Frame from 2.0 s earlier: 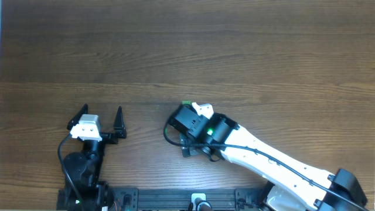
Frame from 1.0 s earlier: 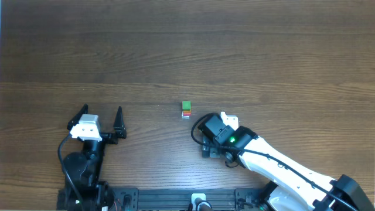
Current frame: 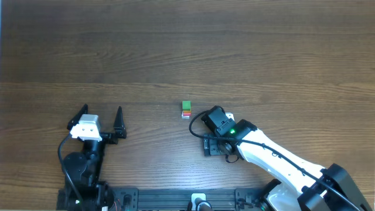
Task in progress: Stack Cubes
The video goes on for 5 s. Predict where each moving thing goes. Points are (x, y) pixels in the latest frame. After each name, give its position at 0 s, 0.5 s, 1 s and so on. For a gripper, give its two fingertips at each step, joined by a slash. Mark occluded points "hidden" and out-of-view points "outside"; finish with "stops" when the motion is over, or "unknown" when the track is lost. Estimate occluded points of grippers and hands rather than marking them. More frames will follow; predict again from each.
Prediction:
right gripper: (207, 145)/(239, 145) (211, 145)/(235, 145) (217, 145)/(231, 145) (219, 145)/(229, 145) (219, 145)/(229, 145) (211, 129)/(220, 129) (188, 110)/(198, 110) (181, 105)/(191, 105) stops

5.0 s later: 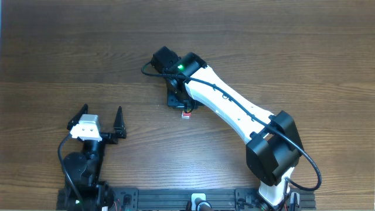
right gripper: (181, 103)/(190, 103) (173, 103)/(199, 103) (167, 102)/(204, 102) (183, 77)/(224, 73) (250, 84)/(298, 85) (268, 96)/(309, 98) (247, 109)/(283, 104) (253, 109)/(289, 105) (251, 106)/(286, 103) stops

